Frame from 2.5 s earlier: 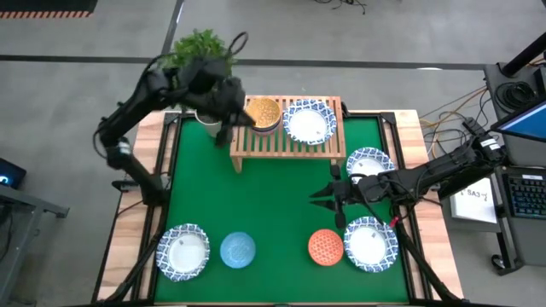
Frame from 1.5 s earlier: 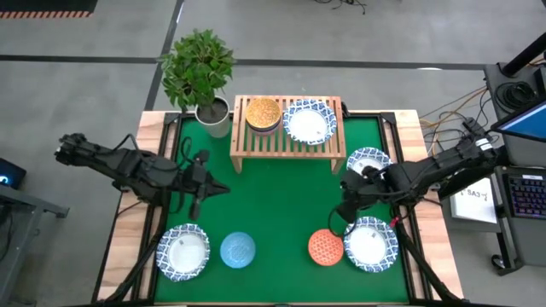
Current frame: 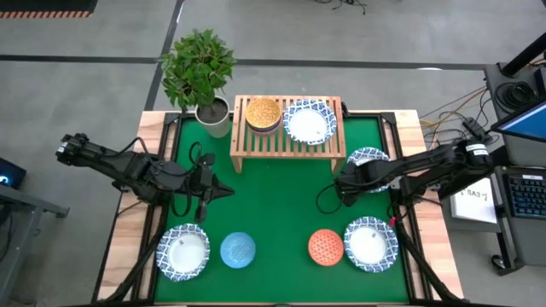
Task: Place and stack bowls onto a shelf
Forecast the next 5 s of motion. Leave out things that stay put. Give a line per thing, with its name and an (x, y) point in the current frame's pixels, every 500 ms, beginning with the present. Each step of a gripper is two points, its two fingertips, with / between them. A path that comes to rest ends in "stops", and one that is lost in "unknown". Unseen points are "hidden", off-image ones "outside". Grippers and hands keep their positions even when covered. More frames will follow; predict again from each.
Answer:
blue and white patterned plate: (370, 170) (368, 172) (360, 179) (336, 191) (306, 185) (288, 145) (309, 119) stops
robot's right gripper: (353, 187)/(358, 182) (353, 187)/(353, 186) (350, 190)/(350, 190) (341, 192)/(341, 192) (314, 206)/(314, 206) (308, 162)/(308, 162) (322, 139)/(322, 139) (314, 137)/(314, 137) (315, 134)/(316, 131) (315, 139)/(315, 133) (315, 142)/(316, 139)

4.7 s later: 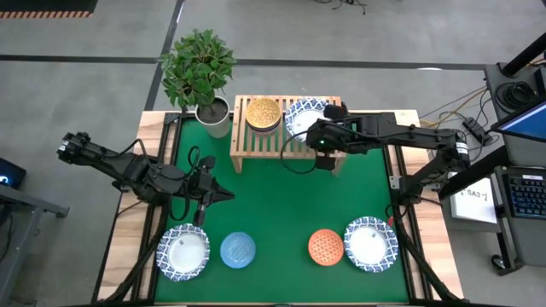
light blue bowl: (238, 250) (238, 250) (238, 250) (238, 250) (238, 250) (238, 250) (238, 250) (237, 250) (235, 251) (238, 211) (242, 172)
robot's left gripper: (235, 197)/(235, 197) (235, 197)/(235, 197) (235, 208)/(235, 208) (238, 229)/(238, 229) (236, 232)/(235, 236) (236, 232)/(236, 238) (237, 232)/(237, 237) (238, 236)/(238, 237) (237, 234)/(237, 235) (238, 203)/(238, 203) (238, 149)/(238, 149)
robot's right gripper: (316, 139)/(317, 133) (314, 144)/(314, 144) (314, 174)/(314, 174) (311, 193)/(311, 193) stops

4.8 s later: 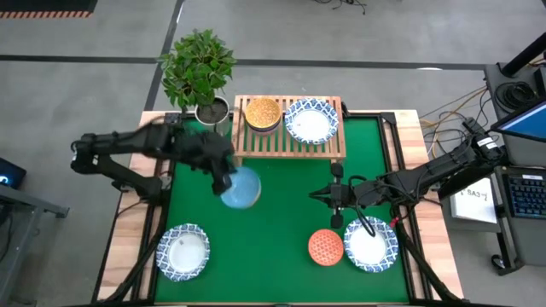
light blue bowl: (241, 188) (244, 150) (250, 121) (257, 111) (258, 108) (258, 108) stops
robot's left gripper: (237, 171)/(237, 171) (235, 129)/(235, 129) (242, 106)/(242, 106) (248, 98)/(248, 98) (247, 95)/(248, 95) (247, 94)/(247, 94) (249, 93)/(249, 93) (250, 98)/(250, 99) (250, 98)/(251, 98) (248, 95)/(253, 100) (246, 103)/(250, 110)

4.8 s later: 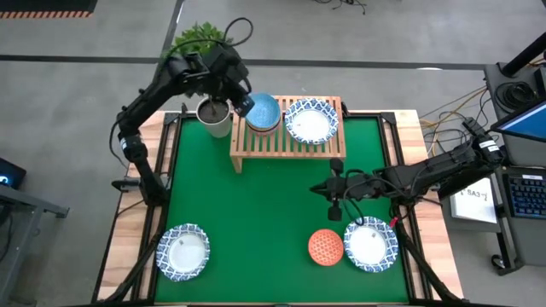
robot's left gripper: (244, 92)/(249, 98) (248, 123)/(250, 132) (244, 127)/(244, 130) (240, 126)/(240, 126) (244, 117)/(244, 117) (247, 115)/(247, 115) (241, 107)/(241, 107) (248, 104)/(248, 104) stops
robot's right gripper: (309, 190)/(309, 190) (302, 174)/(302, 174) (299, 130)/(299, 130) (291, 119)/(291, 119) (285, 120)/(285, 120) (285, 118)/(285, 118) (285, 97)/(285, 97) (276, 91)/(276, 91) stops

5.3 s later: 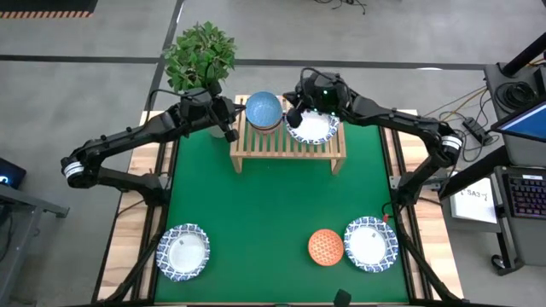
robot's right gripper: (283, 95)/(283, 95) (282, 104)/(282, 104) (281, 108)/(281, 108) (280, 104)/(280, 104) (277, 107)/(277, 107) (278, 110)/(278, 110) (281, 114)/(281, 114) (282, 109)/(282, 109) (281, 107)/(281, 107) stops

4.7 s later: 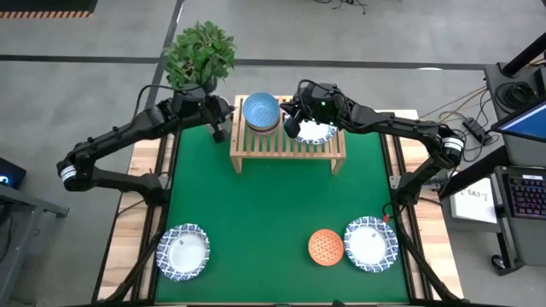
robot's left gripper: (235, 108)/(235, 108) (243, 110)/(243, 110) (244, 110)/(244, 110) (244, 110)/(244, 110) (240, 110)/(240, 110) (245, 109)/(245, 109) (246, 112)/(246, 112) (244, 112)/(244, 112) (240, 112)/(240, 112) stops

